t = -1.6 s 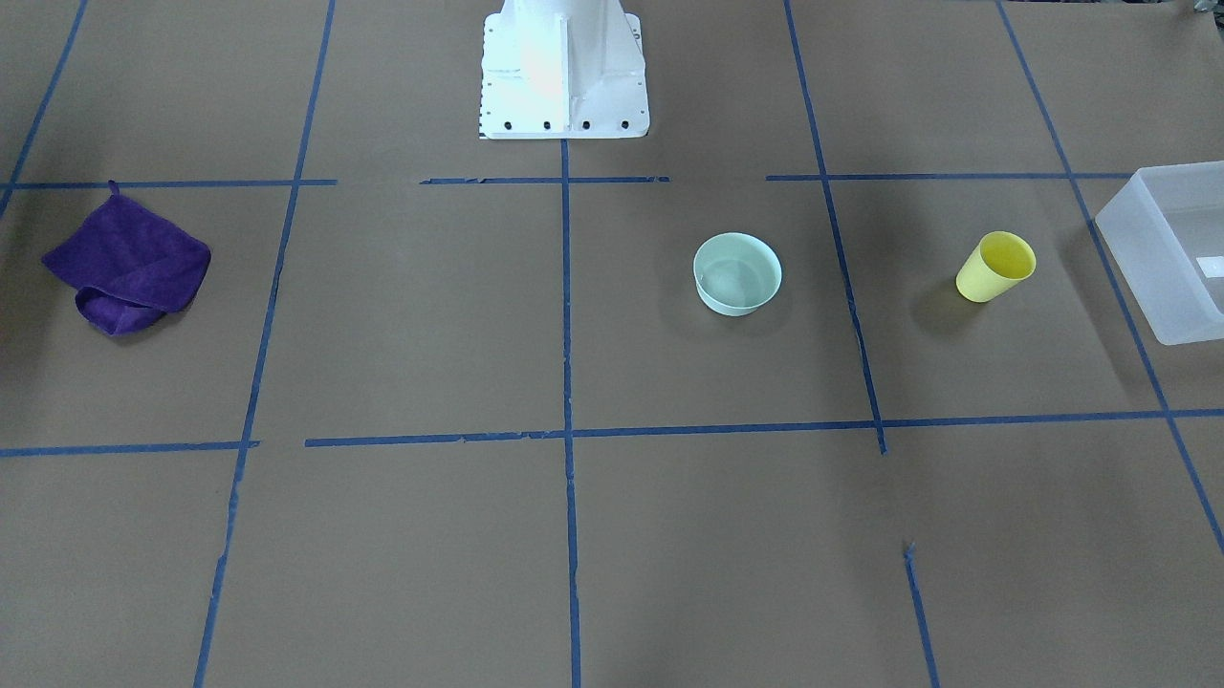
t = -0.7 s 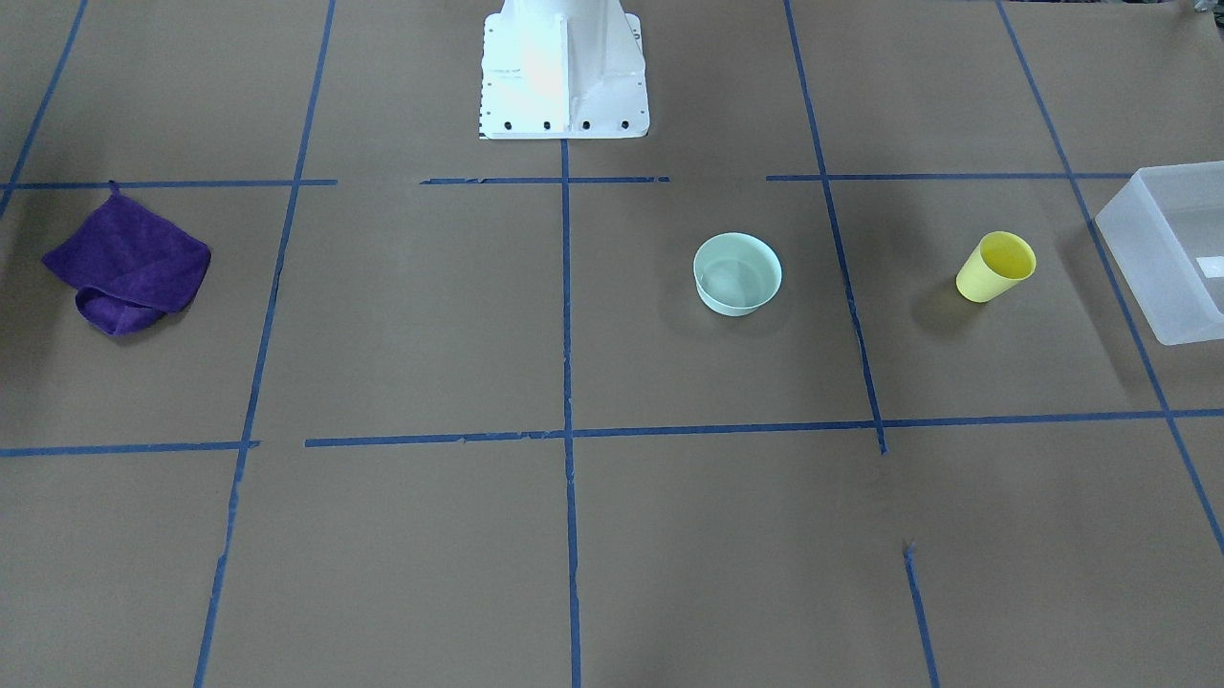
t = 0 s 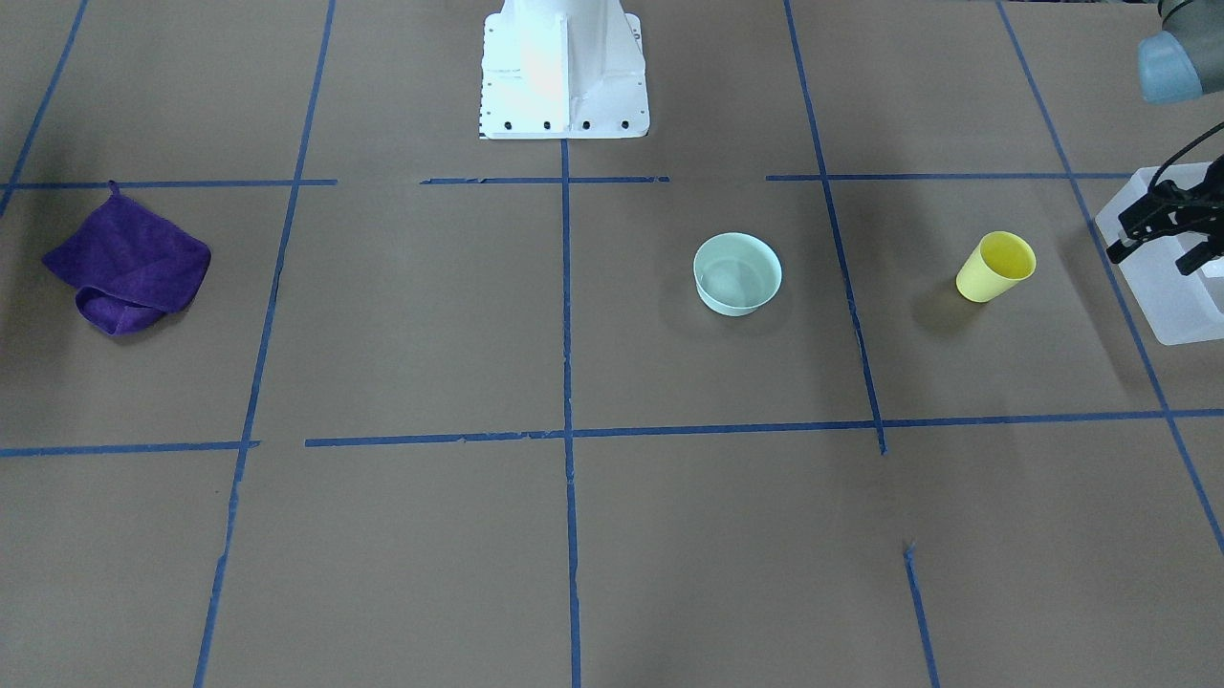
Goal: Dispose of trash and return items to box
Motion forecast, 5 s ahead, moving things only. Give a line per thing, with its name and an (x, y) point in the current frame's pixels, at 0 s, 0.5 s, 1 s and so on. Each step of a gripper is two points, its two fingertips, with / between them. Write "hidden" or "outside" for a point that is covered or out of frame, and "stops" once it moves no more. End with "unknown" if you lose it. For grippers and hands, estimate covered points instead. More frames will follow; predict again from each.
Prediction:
robot's left gripper: (1177, 271)/(1112, 260) (1105, 270)/(1045, 264) (1064, 270)/(1005, 266) (1052, 275)/(1000, 272) (1040, 279)/(1006, 276) (1022, 276)/(1020, 276) (1045, 261)/(1042, 260) (1189, 251)/(1185, 251) outside outside outside
robot's right gripper: outside outside outside outside outside outside outside outside (14, 287)/outside (99, 289)/(27, 293) (129, 290)/(60, 296)

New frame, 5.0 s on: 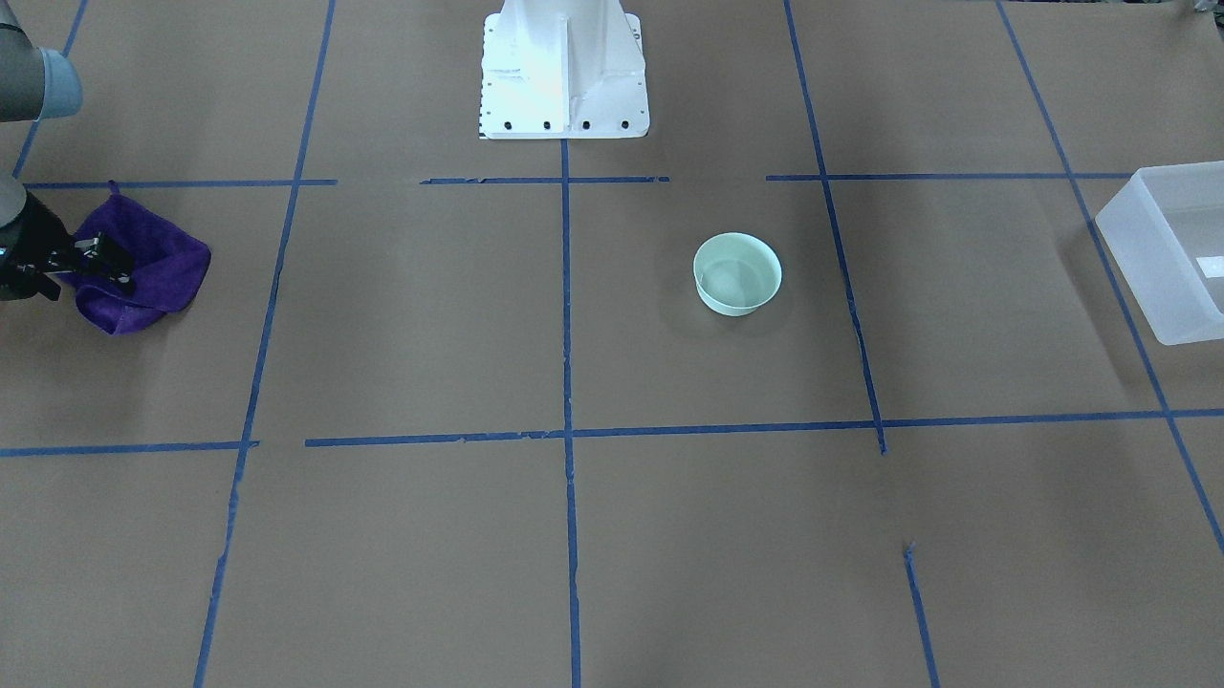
purple cloth: (128, 264) (130, 264) (136, 263) (135, 268) (105, 290) (74, 311) hidden hidden hidden hidden hidden
robot's left gripper: outside outside outside outside outside outside outside outside outside outside/(1219, 238) outside/(1220, 239)
robot's right gripper: (131, 290)/(62, 296) (137, 291)/(84, 296) (125, 290)/(120, 290) (97, 278)/(96, 278) (25, 260)/(23, 261) outside outside outside outside outside outside

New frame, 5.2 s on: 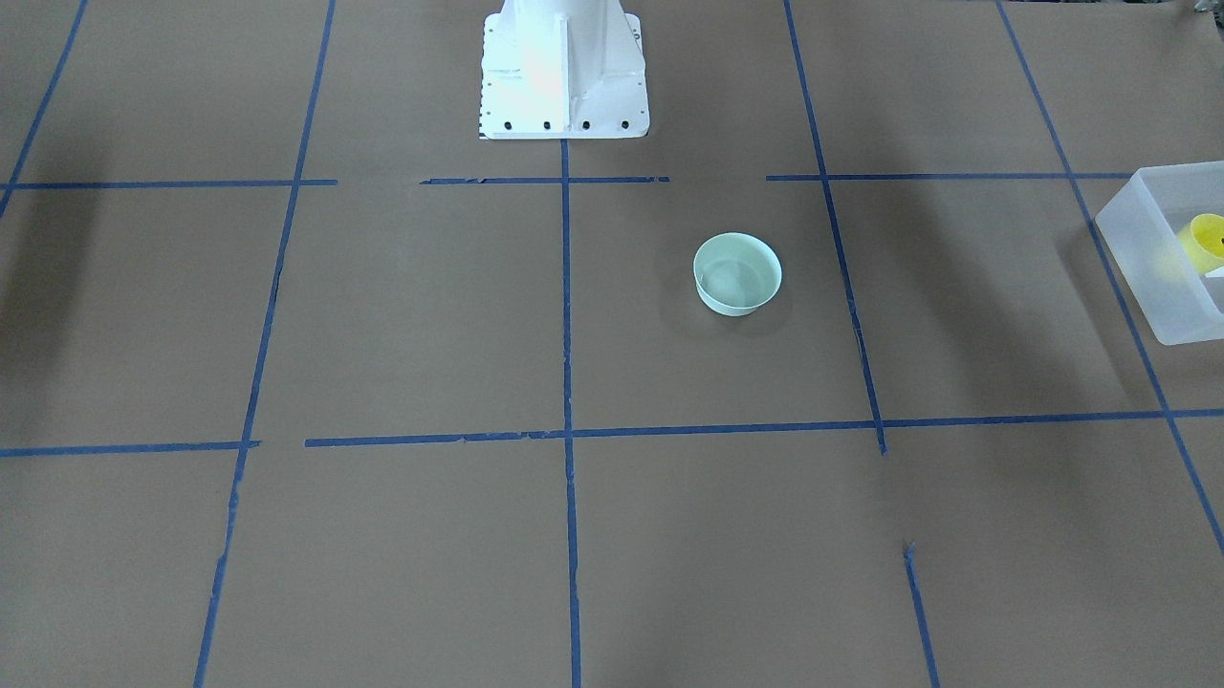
pale green bowl: (736, 273) (736, 273) (736, 273) (736, 273) (736, 273) (736, 273) (736, 273) (736, 273) (736, 263) (754, 257) (818, 273)
robot's left gripper: outside outside outside/(1170, 282) (1116, 293)/(1049, 279) (991, 293)/(928, 286) (874, 284)/(815, 284) (807, 284)/(752, 286) (789, 285)/(748, 287) (767, 279)/(766, 279) (789, 262)/(787, 262) (874, 286)/(872, 285)

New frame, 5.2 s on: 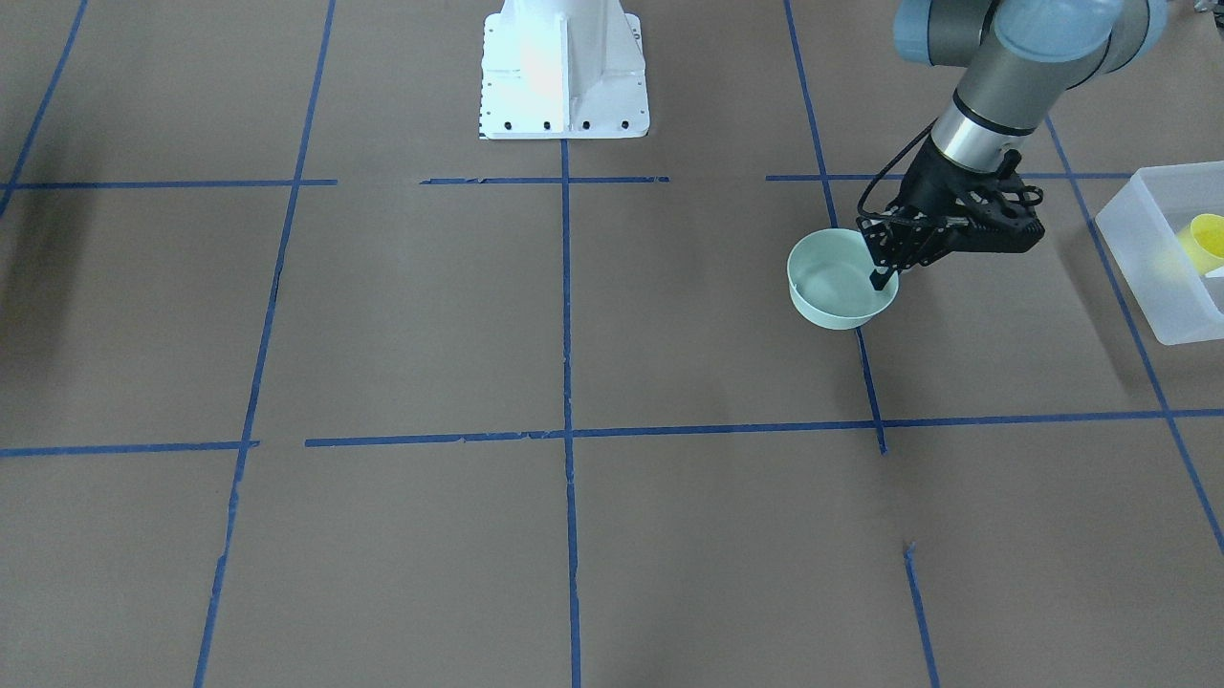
pale green bowl: (841, 279) (1043, 308) (1196, 310) hidden hidden hidden hidden hidden hidden hidden hidden
robot's left gripper: (915, 292)/(913, 292) (1089, 318)/(1086, 318) outside outside outside outside outside outside outside outside outside

